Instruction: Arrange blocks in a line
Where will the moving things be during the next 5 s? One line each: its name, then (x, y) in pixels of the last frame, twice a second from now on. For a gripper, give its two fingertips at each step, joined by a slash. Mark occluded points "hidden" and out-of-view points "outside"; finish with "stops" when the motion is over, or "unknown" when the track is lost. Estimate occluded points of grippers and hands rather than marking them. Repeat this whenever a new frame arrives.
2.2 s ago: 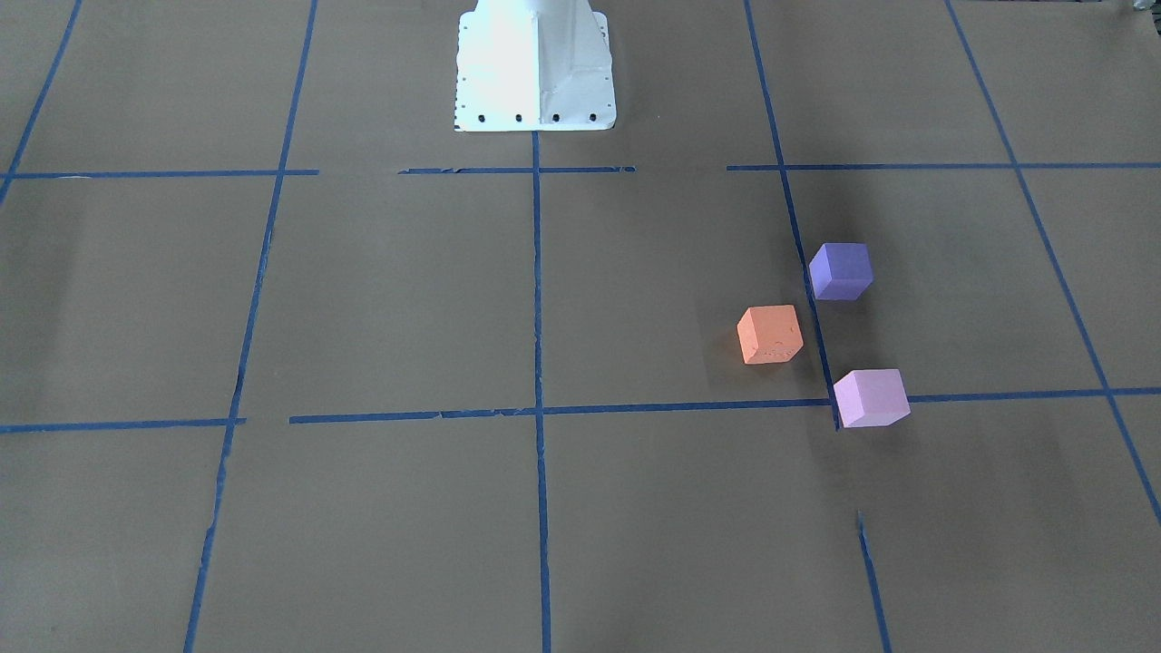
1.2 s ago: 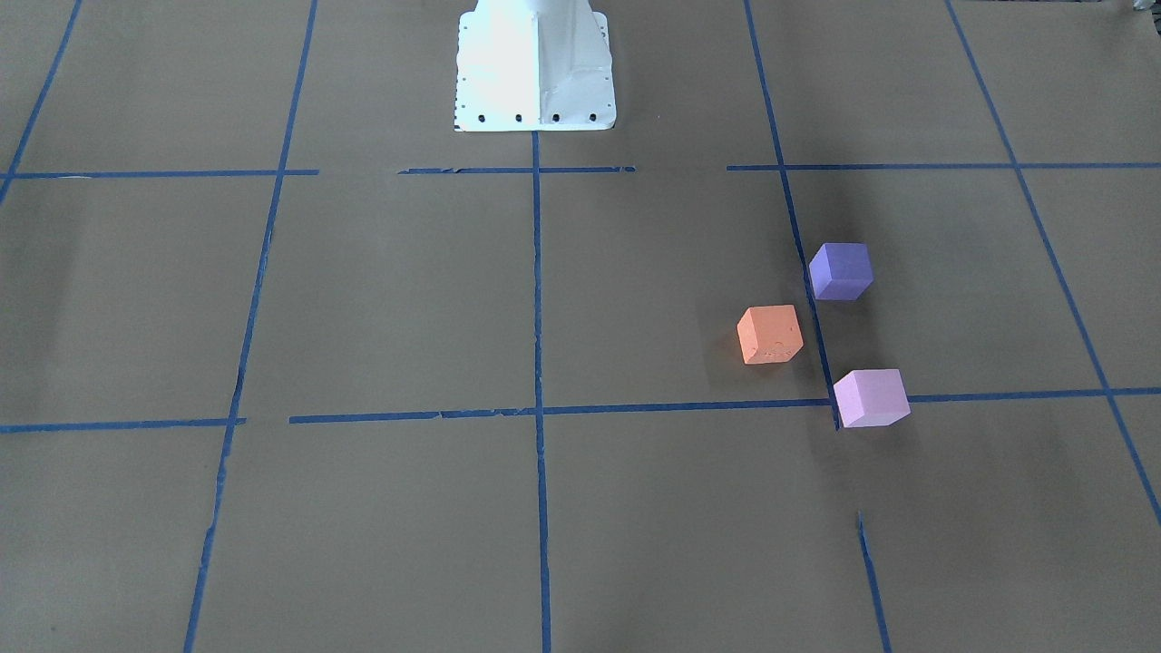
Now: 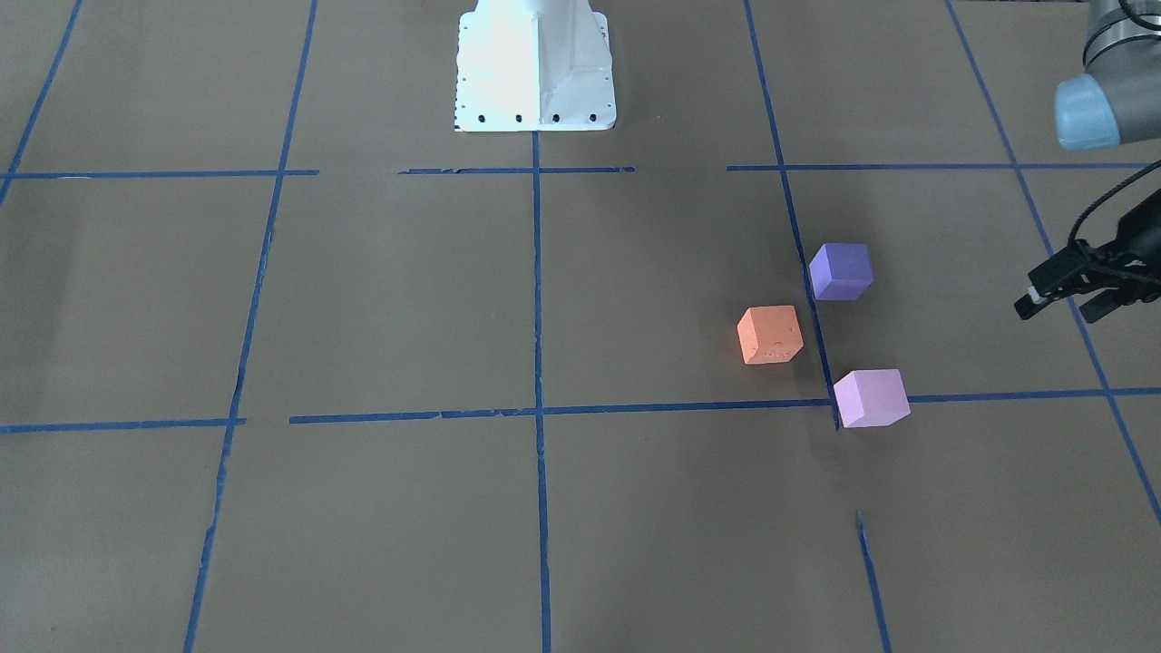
orange block: (769, 334) (769, 334) (769, 334) (769, 334) (769, 334) (769, 334) (769, 334) (769, 334) (768, 335) (782, 338) (824, 344)
robot's left gripper: (1080, 318)/(1019, 313) (901, 329)/(841, 325) (813, 319)/(755, 319) (805, 321)/(748, 326) (799, 322)/(742, 329) (795, 322)/(738, 329) (795, 328)/(738, 333) (798, 333)/(741, 337) (792, 335)/(742, 338) (794, 338)/(757, 341) (870, 346)/(830, 347)

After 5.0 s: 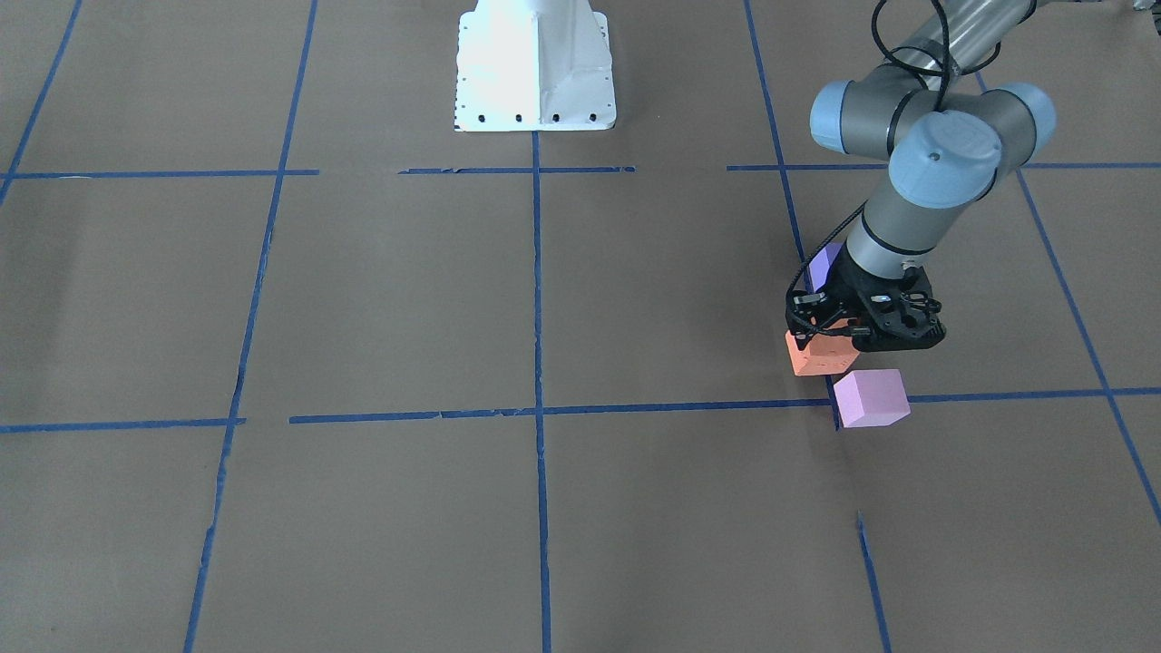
orange block: (820, 345) (894, 340) (893, 336) (886, 338) (880, 344) (873, 347) (868, 346) (865, 343) (861, 340) (857, 336) (854, 334)
robot's left gripper: (866, 346)/(826, 348) (918, 338)/(878, 339) (908, 330)/(869, 331) (902, 339)/(865, 340) (899, 346)/(862, 347) (886, 348)/(851, 350) (875, 343)/(841, 345) stops

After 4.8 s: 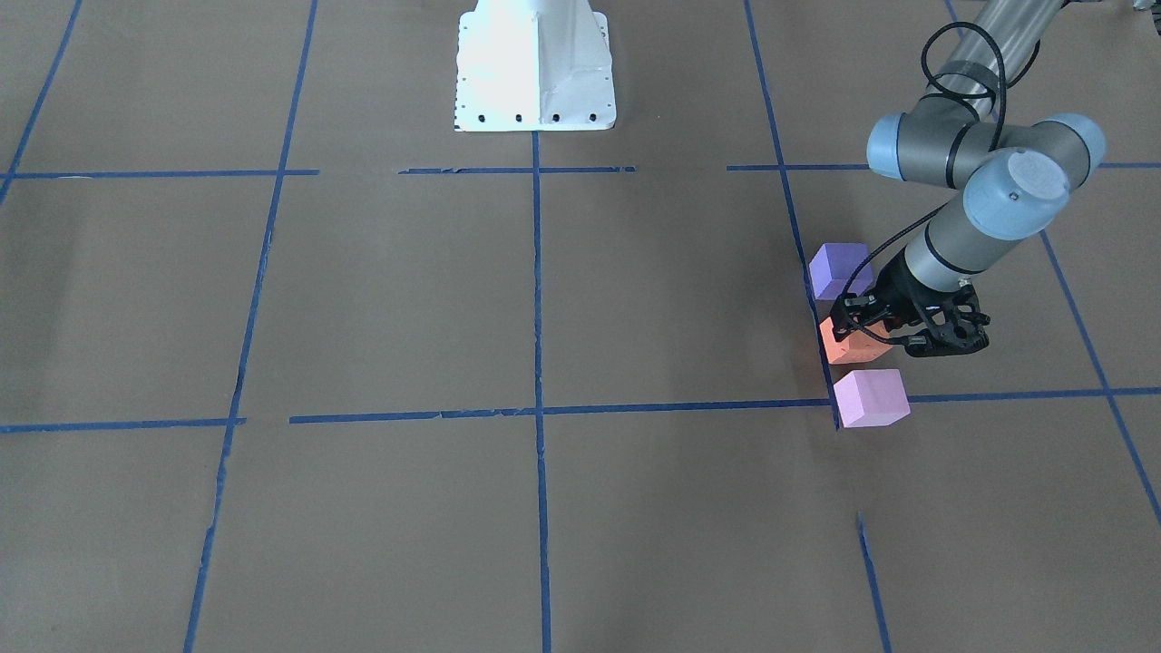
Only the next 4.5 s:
robot's left gripper: (870, 337)/(836, 339) (871, 338)/(837, 340) (880, 335)/(830, 338) (873, 321)/(815, 321) (895, 309)/(834, 307) (1004, 311)/(939, 308) (1155, 302)/(1081, 298) outside outside outside

